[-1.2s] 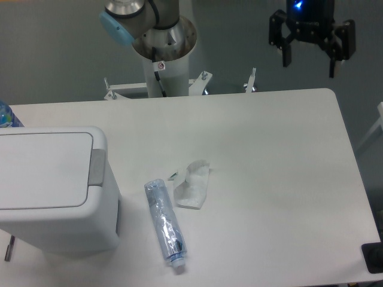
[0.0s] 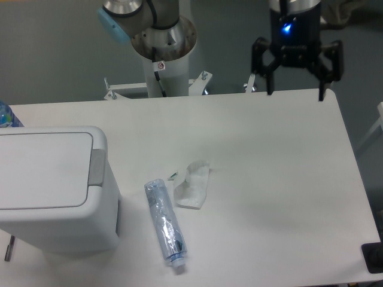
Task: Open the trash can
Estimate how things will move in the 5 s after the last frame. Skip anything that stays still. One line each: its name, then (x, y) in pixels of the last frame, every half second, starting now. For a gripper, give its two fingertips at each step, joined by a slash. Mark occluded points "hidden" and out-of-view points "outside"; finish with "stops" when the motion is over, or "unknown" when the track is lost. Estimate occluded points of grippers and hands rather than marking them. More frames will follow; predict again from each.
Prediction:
gripper: (320, 97)/(272, 92) (268, 126)/(221, 124) (210, 148)/(163, 146) (172, 167)/(124, 163) (152, 174)/(105, 169) (147, 174)/(101, 169) (144, 174)/(98, 169) stops

